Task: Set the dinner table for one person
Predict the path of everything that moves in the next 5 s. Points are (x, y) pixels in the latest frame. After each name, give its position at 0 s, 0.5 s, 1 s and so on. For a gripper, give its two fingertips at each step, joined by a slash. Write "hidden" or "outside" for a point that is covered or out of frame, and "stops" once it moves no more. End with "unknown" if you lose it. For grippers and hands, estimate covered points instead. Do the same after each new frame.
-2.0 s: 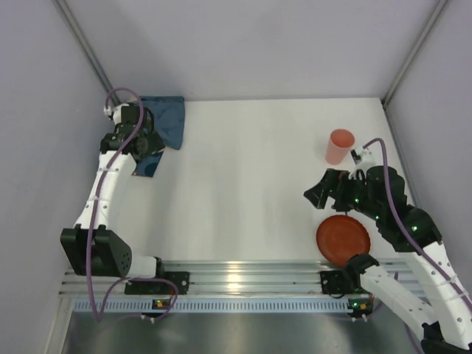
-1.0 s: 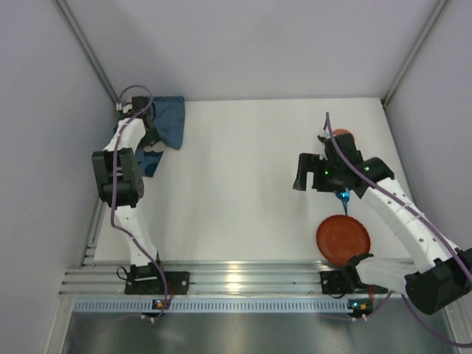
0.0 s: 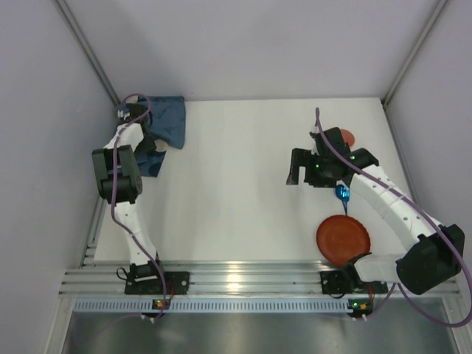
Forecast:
blue letter-patterned placemat: (151, 135) (150, 135) (148, 136) (148, 137) (157, 138) (202, 160) (218, 164) (218, 164) (218, 164) (217, 164) (219, 133)
robot's left gripper: (135, 159)/(148, 154) (139, 157)/(143, 155) (137, 157)/(137, 157) (139, 149)/(139, 149) (212, 136)/(212, 136) (274, 182)/(282, 182) (211, 167)/(235, 158) (142, 206)/(161, 188) (138, 210)/(153, 195) (145, 188)/(145, 188) (149, 156)/(149, 156)
robot's right gripper: (288, 182)/(314, 185) (288, 183)/(314, 185) (288, 186)/(313, 187) (288, 185)/(314, 185) (296, 186)/(322, 186) (302, 198)/(328, 198) (295, 202)/(321, 203) (281, 203)/(303, 210) (278, 196)/(299, 205) (279, 198)/(281, 199) (273, 137)/(273, 137)

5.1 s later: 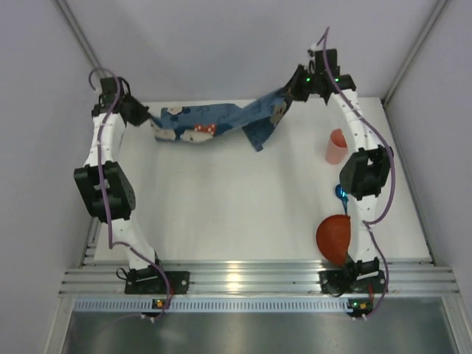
blue letter-patterned placemat: (220, 122) (214, 135) (233, 184) (234, 188) (234, 188) (234, 183) (235, 172) stops
pink cup: (339, 147) (339, 147) (339, 147) (339, 147) (339, 147) (339, 147) (339, 147) (339, 147) (339, 147) (337, 144) (323, 129)
robot's left gripper: (151, 117)/(151, 117) (140, 135)/(140, 135) (157, 201)/(157, 201) (136, 182)/(155, 164) (166, 188)/(180, 175) (175, 180)/(187, 169) (178, 166)/(190, 155) (182, 167)/(194, 157) (176, 154)/(189, 143) (174, 163)/(188, 152) (177, 164)/(190, 154)
robot's right gripper: (278, 97)/(278, 97) (290, 140)/(291, 140) (300, 213)/(302, 214) (301, 193)/(320, 200) (293, 182)/(293, 182) (286, 177)/(287, 177) (290, 161)/(290, 161) (281, 142)/(292, 149) (344, 129)/(362, 143) (347, 141)/(363, 155) (341, 140)/(342, 140)

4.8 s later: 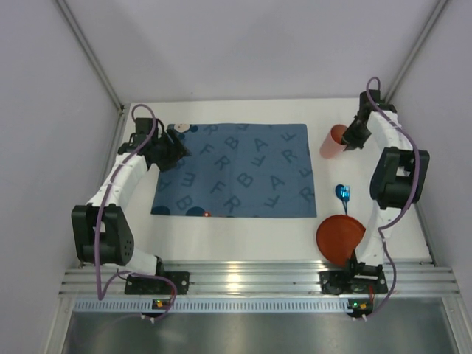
pink cup: (334, 142) (303, 104) (295, 132) stops
red plate: (343, 240) (343, 240) (343, 240) (343, 240) (343, 240) (343, 240) (344, 241) (337, 235) (278, 180) (235, 167) (234, 171)
robot's left gripper: (177, 164)/(190, 154) (178, 170)/(191, 160) (177, 168)/(190, 158) (180, 167)/(194, 158) (246, 173)/(266, 172) (297, 225)/(316, 233) (315, 232)/(330, 240) (318, 234)/(318, 234) (253, 180)/(253, 180) (211, 173)/(215, 172) (204, 178)/(222, 173)
robot's right gripper: (343, 149)/(344, 150) (314, 111)/(315, 112) (302, 137)/(305, 138) (291, 126)/(310, 133) (344, 117)/(371, 131) (356, 161)/(385, 177) (358, 162)/(388, 178) (354, 164)/(385, 178) (359, 150)/(392, 164) (347, 160)/(377, 173) (349, 198)/(365, 208)

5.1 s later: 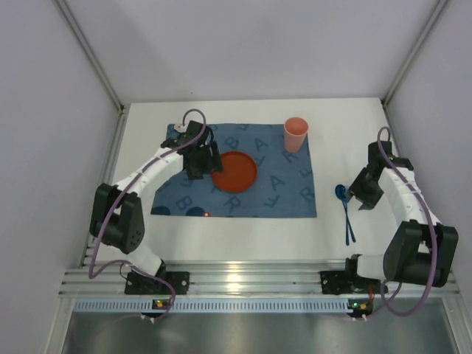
blue metallic fork: (347, 214) (347, 214) (347, 213) (347, 212) (344, 207) (330, 188) (330, 190) (329, 189) (328, 186) (329, 184) (327, 173)
robot's left gripper: (203, 177)/(221, 171) (196, 185)/(214, 180) (191, 187)/(210, 182) (189, 189)/(207, 184) (190, 190)/(208, 184) (186, 182)/(208, 176) (180, 184)/(203, 177) (177, 190)/(199, 183) (172, 194)/(195, 187) (191, 187)/(212, 181) (277, 177)/(294, 179)
robot's right gripper: (351, 201)/(360, 208) (349, 207)/(356, 211) (347, 205)/(354, 208) (348, 204)/(349, 204) (353, 197)/(353, 198) (328, 173)/(328, 173) (325, 179)/(338, 184) (327, 186)/(336, 188) (332, 177)/(333, 177) (336, 171)/(337, 171) (333, 157)/(333, 158)

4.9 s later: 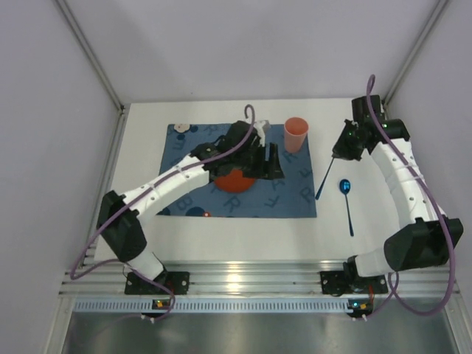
blue metallic fork: (327, 172) (325, 177) (319, 173) (202, 138) (188, 162) (187, 166) stops
blue metallic spoon: (347, 206) (347, 206) (347, 206) (347, 206) (347, 206) (347, 206) (347, 206) (347, 205) (342, 199) (310, 180) (278, 177)
robot's left gripper: (266, 176)/(284, 176) (305, 190)/(320, 193) (313, 192)/(313, 192) (205, 160)/(205, 160) (192, 179)/(192, 179) (181, 183)/(189, 179) (168, 174)/(175, 171) (179, 190)/(185, 188) (179, 194)/(185, 192) (184, 187)/(189, 184) (182, 190)/(187, 188)
robot's right gripper: (335, 155)/(335, 156) (332, 161)/(332, 161) (322, 154)/(335, 162) (319, 144)/(341, 157) (319, 158)/(342, 169) (329, 181)/(352, 193) (341, 205)/(361, 216) (346, 201)/(354, 205) (352, 197)/(353, 197) (312, 171)/(312, 171) (279, 168)/(279, 168)

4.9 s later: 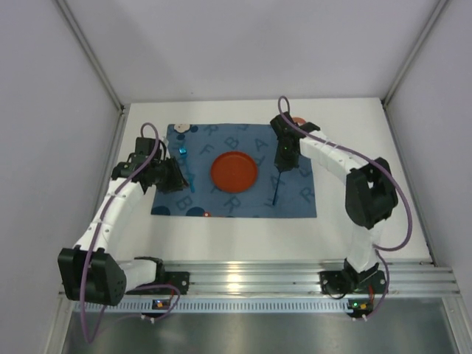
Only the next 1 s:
robot's left gripper: (182, 188)/(188, 186) (175, 195)/(182, 193) (175, 196)/(181, 194)
robot's right gripper: (281, 170)/(281, 170) (270, 167)/(277, 168) (260, 163)/(276, 164)

